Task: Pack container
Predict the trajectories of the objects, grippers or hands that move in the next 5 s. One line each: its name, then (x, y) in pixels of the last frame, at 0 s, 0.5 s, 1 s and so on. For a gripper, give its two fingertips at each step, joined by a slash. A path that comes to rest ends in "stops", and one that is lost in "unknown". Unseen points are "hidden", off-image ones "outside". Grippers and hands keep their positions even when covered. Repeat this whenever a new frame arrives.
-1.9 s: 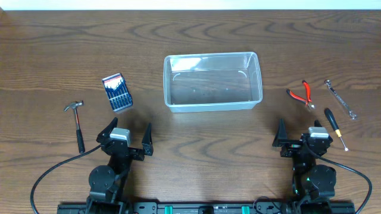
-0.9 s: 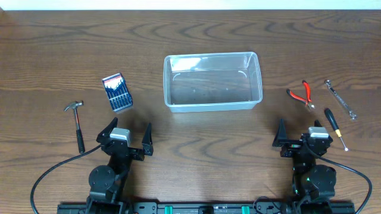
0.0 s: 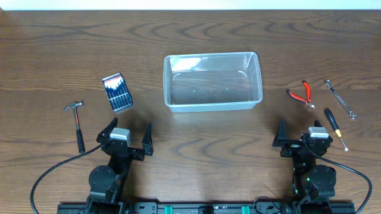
robot's left gripper: (118, 119)/(149, 124) (118, 122)/(149, 127) (105, 123)/(140, 127) (105, 118)/(140, 123) (105, 124)/(140, 128) stops
robot's right gripper: (281, 119)/(314, 121) (274, 120)/(302, 122) (280, 127)/(315, 127) (285, 111)/(321, 113) (314, 100)/(348, 102) (304, 89)/(332, 91) (297, 95)/(324, 97) (295, 94)/(322, 96) (300, 95)/(315, 97) (305, 96)/(309, 97) (306, 95)/(307, 95)

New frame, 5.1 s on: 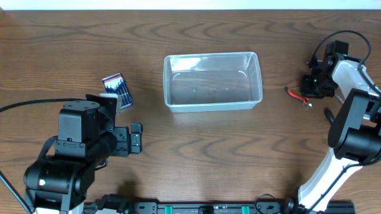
red-handled pliers: (301, 95) (268, 59) (243, 46) (227, 69) (212, 92) stops
robot's right gripper: (305, 95)/(306, 95) (304, 51)/(305, 51) (214, 62)/(215, 62) (213, 84)/(214, 83) (212, 89)/(216, 86) (218, 61)/(229, 54) (340, 59)/(377, 68) (342, 87)/(376, 84) (328, 103)/(354, 93) (326, 110)/(351, 102) (325, 113)/(348, 106)

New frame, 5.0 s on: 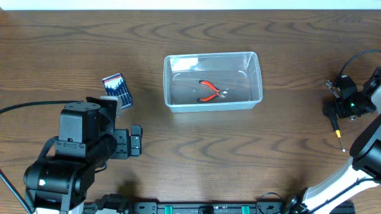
silver wrench: (341, 99) (340, 100) (340, 100) (338, 101) (336, 101) (336, 102) (338, 103) (328, 63) (265, 48) (227, 74) (219, 89)
robot's right gripper: (325, 113)/(348, 106) (328, 104)/(353, 100) (330, 104)/(349, 102) (333, 105)/(343, 104) (336, 106)/(339, 106) (336, 106)/(338, 106) (337, 106)/(338, 106) (351, 68)/(352, 68) (238, 56)/(239, 55) (223, 85)/(223, 84) (222, 94)/(222, 85)

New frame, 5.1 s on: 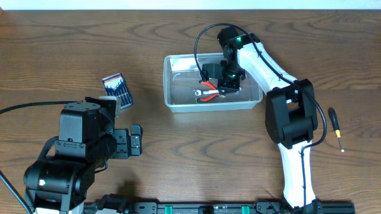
robot's right gripper: (222, 94)/(222, 84) (239, 50)/(259, 22) (318, 76)/(358, 78) (326, 125)/(367, 135) (318, 121)/(349, 124) (324, 121)/(355, 119) (327, 128)/(357, 125) (322, 129)/(349, 126) (322, 128)/(349, 125) (321, 129)/(345, 126) (326, 129)/(340, 127)

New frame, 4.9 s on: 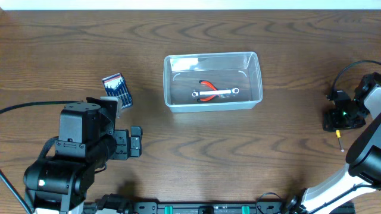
black and yellow screwdriver: (336, 128) (335, 129) (333, 130) (333, 130) (326, 106) hidden hidden hidden (221, 75) stops
robot's left gripper: (104, 129)/(140, 132) (104, 129)/(140, 132) (104, 129)/(140, 132) (104, 129)/(140, 132) (104, 129)/(140, 132) (104, 129)/(140, 132) (104, 130)/(140, 134) (104, 130)/(140, 134) (104, 131)/(140, 134) (104, 132)/(140, 136) (99, 89)/(134, 82)
robot's right gripper: (325, 129)/(341, 127) (329, 128)/(337, 127) (331, 128)/(335, 127) (331, 127)/(335, 127) (321, 101)/(325, 100) (242, 58)/(244, 54) (217, 70)/(217, 66) (219, 73)/(219, 70) (219, 77)/(220, 71) (218, 80)/(222, 68) (284, 8)/outside

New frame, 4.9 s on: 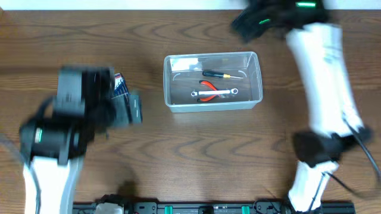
blue precision screwdriver set: (117, 92) (117, 92) (117, 92) (117, 92) (117, 92) (117, 92) (117, 92) (117, 92) (118, 85) (120, 74) (122, 65)
robot's left gripper: (101, 102)/(137, 98) (80, 94)/(108, 81) (97, 86)/(124, 78) (104, 91)/(130, 85) (106, 93)/(131, 87) (105, 92)/(130, 84) (105, 96)/(129, 88) (106, 96)/(128, 88) (109, 95)/(126, 88) (111, 97)/(127, 90) (128, 43)/(149, 45)
robot's right gripper: (245, 20)/outside (331, 38)/(366, 45) (325, 54)/(356, 62) stops

